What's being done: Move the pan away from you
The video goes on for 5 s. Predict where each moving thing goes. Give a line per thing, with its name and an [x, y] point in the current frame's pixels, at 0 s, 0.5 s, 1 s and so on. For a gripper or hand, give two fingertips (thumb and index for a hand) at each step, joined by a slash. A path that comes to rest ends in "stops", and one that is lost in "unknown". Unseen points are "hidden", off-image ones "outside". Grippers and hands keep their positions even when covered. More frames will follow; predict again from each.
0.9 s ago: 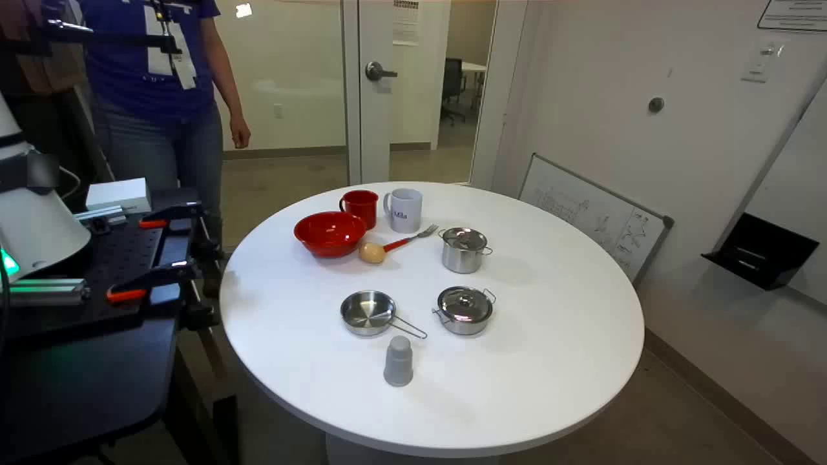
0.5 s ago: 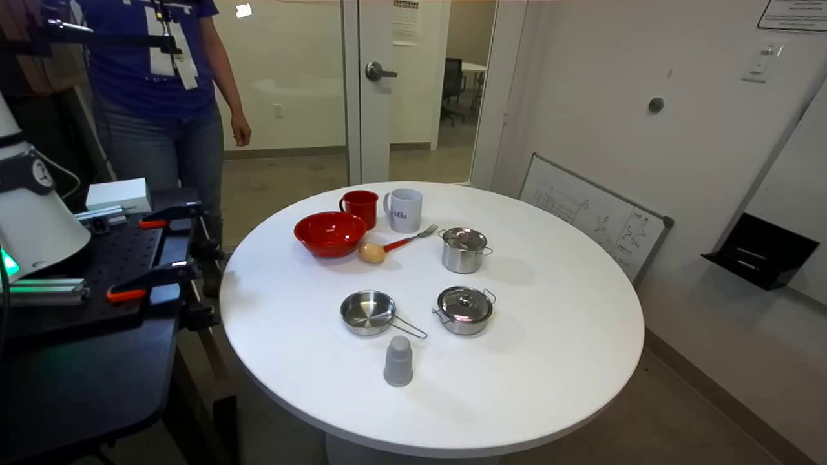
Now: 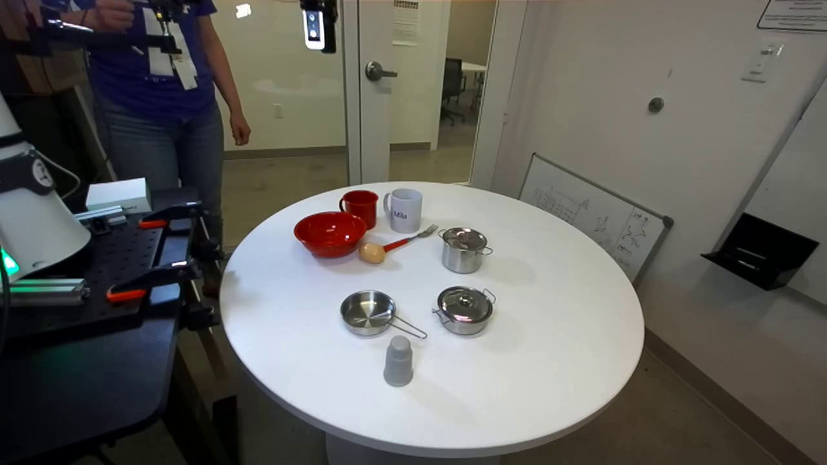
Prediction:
human hand on the left: [128, 4]/[133, 13] [151, 42]/[156, 56] [163, 80]/[169, 90] [134, 40]/[140, 52] [84, 1]/[90, 12] [94, 2]/[100, 13] [97, 7]/[103, 18] [101, 12]/[107, 23] [103, 13]/[109, 25] [99, 9]/[105, 21] [91, 4]/[96, 14]
gripper: [318, 46]/[330, 52] [350, 139]/[360, 131] [349, 201]/[365, 185] [348, 232]/[365, 214] [354, 234]/[371, 217] [361, 266]/[386, 247] [358, 286]/[387, 267] [356, 298]/[387, 280] [361, 308]/[387, 293] [375, 308]/[382, 304] [378, 307]/[380, 306]

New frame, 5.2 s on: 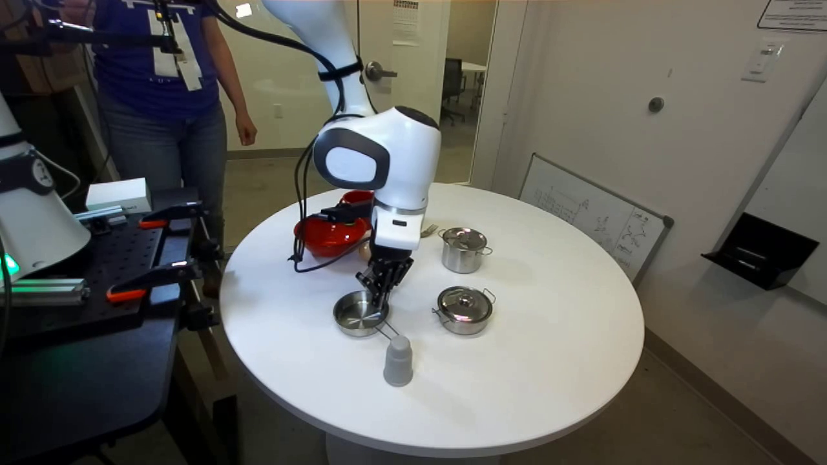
small steel pan with wire handle: [363, 315] [371, 304] [379, 280] [381, 267] [383, 264] [390, 275] [398, 283] stops
human hand on the left: [88, 1]/[93, 12] [72, 3]/[78, 13] outside outside outside outside [150, 3]/[159, 17] [151, 1]/[159, 13] outside outside outside
gripper: [378, 307]/[380, 306] [385, 297]/[387, 296] [386, 272]/[388, 271] [380, 259]/[380, 258] [374, 256]/[373, 255] [371, 262]/[369, 261] [379, 278]/[377, 277] [388, 279]/[384, 278] [394, 286]/[371, 276] [401, 288]/[374, 275] [413, 269]/[389, 257]

